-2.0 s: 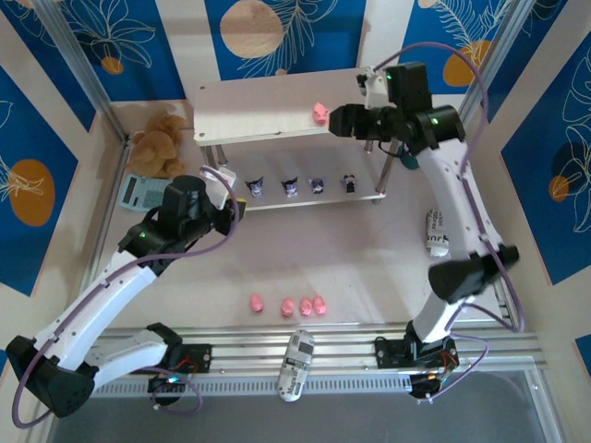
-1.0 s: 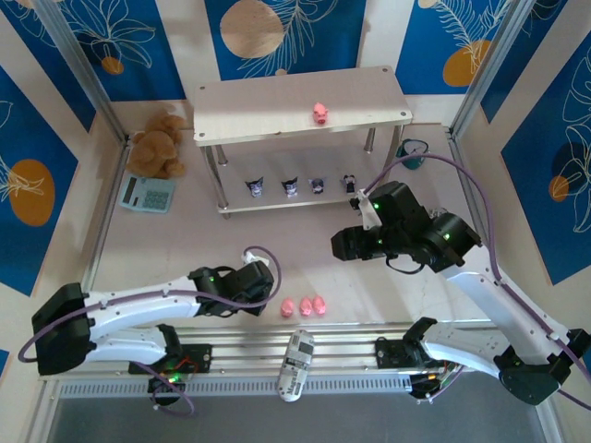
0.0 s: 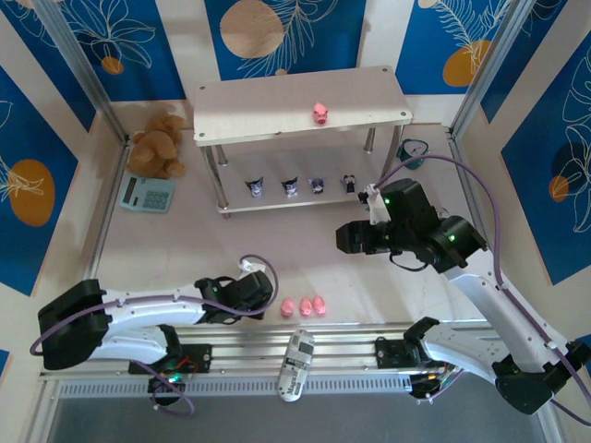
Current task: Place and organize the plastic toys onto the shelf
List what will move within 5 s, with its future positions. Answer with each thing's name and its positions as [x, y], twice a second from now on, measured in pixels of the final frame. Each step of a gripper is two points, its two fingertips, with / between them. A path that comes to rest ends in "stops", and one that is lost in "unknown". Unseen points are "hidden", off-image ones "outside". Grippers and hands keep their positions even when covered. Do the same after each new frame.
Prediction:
pink toy pig: hidden [266, 264] [277, 142] [284, 133] [290, 124] [296, 114] stops
robot's left gripper: [259, 301]/[260, 301] [263, 264]/[263, 264] [273, 143]/[274, 143] [281, 115]/[282, 115] [292, 113]/[293, 113] [292, 114]/[293, 114] [287, 111]/[294, 113] [287, 109]/[296, 112] [287, 105]/[298, 108] [266, 136]/[274, 140] [254, 257]/[261, 262]
robot's right gripper: [338, 238]/[355, 236] [338, 234]/[356, 232] [335, 224]/[353, 223] [339, 216]/[356, 215] [339, 211]/[355, 211] [339, 210]/[356, 210] [340, 208]/[356, 209] [340, 207]/[356, 208] [342, 206]/[358, 207] [341, 226]/[357, 226] [337, 317]/[351, 315]

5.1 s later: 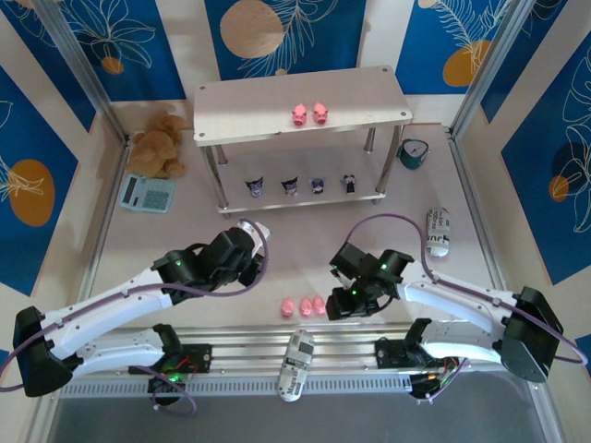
pink toy pig: [319, 305] [319, 305] [318, 305] [316, 295] [325, 264] [340, 223] [354, 161] [352, 136] [346, 122] [343, 117] [343, 114]
robot's left gripper: [256, 254]/[263, 259] [250, 253]/[258, 258] [243, 255]/[251, 259] [239, 257]/[245, 260] [245, 243]/[251, 247] [255, 231]/[262, 235] [256, 204]/[263, 208] [254, 201]/[260, 205] [252, 199]/[258, 203] stops
robot's right gripper: [333, 316]/[347, 314] [323, 307]/[334, 306] [319, 305]/[323, 305] [320, 296]/[321, 296] [330, 265]/[330, 265] [347, 229]/[347, 229] [360, 160]/[360, 160] [359, 125]/[359, 125] [350, 119]/[350, 119] stops

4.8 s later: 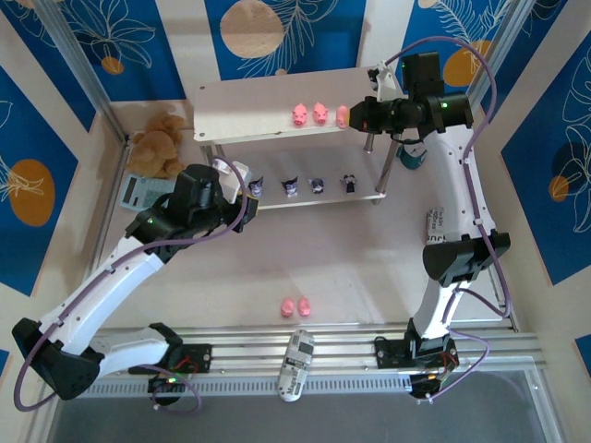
robot's right gripper: [349, 120]/[349, 120] [349, 115]/[349, 115] [345, 110]/[349, 111] [344, 108]/[351, 110] [330, 106]/[350, 105] [332, 102]/[354, 101] [334, 99]/[347, 99] [340, 101]/[347, 101] [336, 108]/[344, 107] [331, 107]/[346, 105] [334, 104]/[355, 104]

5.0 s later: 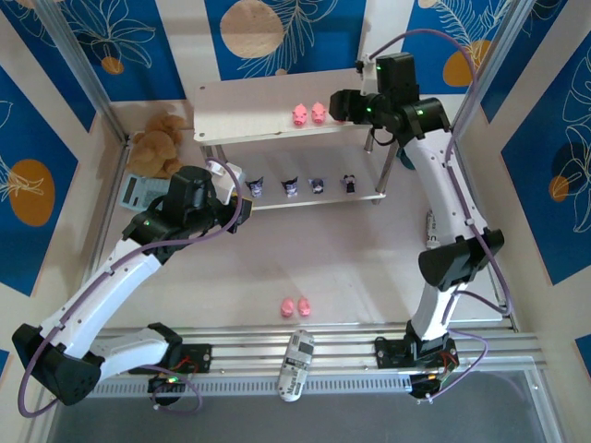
pink toy pig: [287, 307] [287, 307] hidden hidden hidden hidden hidden hidden [262, 115] [273, 106] [278, 108]
robot's left gripper: [242, 199]/[250, 202] [256, 226]/[263, 230] [274, 293]/[281, 298] [282, 304]/[292, 310] [277, 304]/[288, 310] [282, 303]/[291, 307] [289, 303]/[290, 303] [262, 193]/[263, 193] [261, 114]/[261, 114] [268, 106]/[269, 106] [274, 108]/[274, 108]
robot's right gripper: [335, 104]/[355, 104] [362, 112]/[385, 113] [360, 186]/[381, 187] [361, 192]/[381, 192] [362, 192]/[382, 193] [362, 192]/[382, 193] [364, 191]/[385, 192] [360, 189]/[380, 190] [357, 177]/[377, 178] [355, 175]/[375, 176] [358, 172]/[378, 174]

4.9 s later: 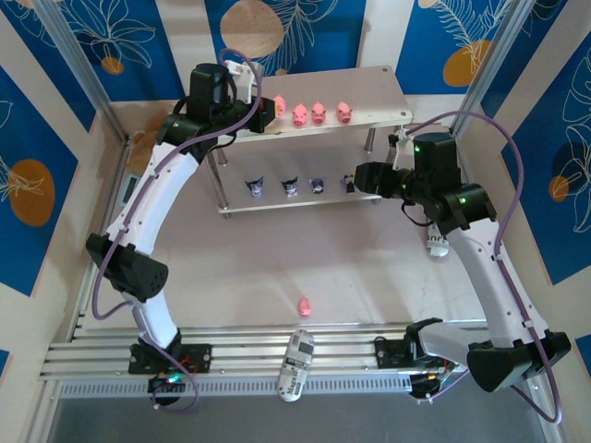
pink toy pig: [278, 107] [278, 111] [277, 112] [277, 113] [276, 115] [276, 119] [276, 122] [276, 123] [276, 122] [278, 120] [279, 117]
robot's left gripper: [274, 107]/[275, 107] [273, 110]/[274, 110] [272, 112]/[273, 112] [271, 111]/[272, 111] [269, 114]/[274, 114] [270, 111]/[276, 112] [261, 114]/[267, 115] [266, 127]/[266, 127] [273, 131]/[274, 131] [276, 127]/[277, 127] [280, 124]/[280, 124]

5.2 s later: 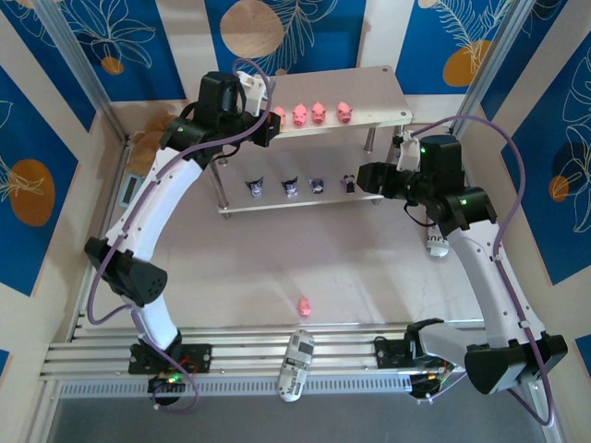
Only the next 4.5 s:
robot's left gripper: [280, 122]/[281, 123] [276, 118]/[278, 119] [281, 123]/[282, 124] [283, 121]/[284, 122] [285, 120]/[286, 120] [268, 119]/[274, 121] [252, 212]/[257, 215] [233, 239]/[238, 241] stops
robot's right gripper: [359, 173]/[378, 175] [360, 174]/[379, 176] [360, 174]/[379, 176] [360, 174]/[379, 176] [362, 173]/[381, 175] [362, 174]/[381, 176] [341, 240]/[363, 238] [314, 306]/[337, 300] [298, 310]/[318, 304] [302, 310]/[310, 307]

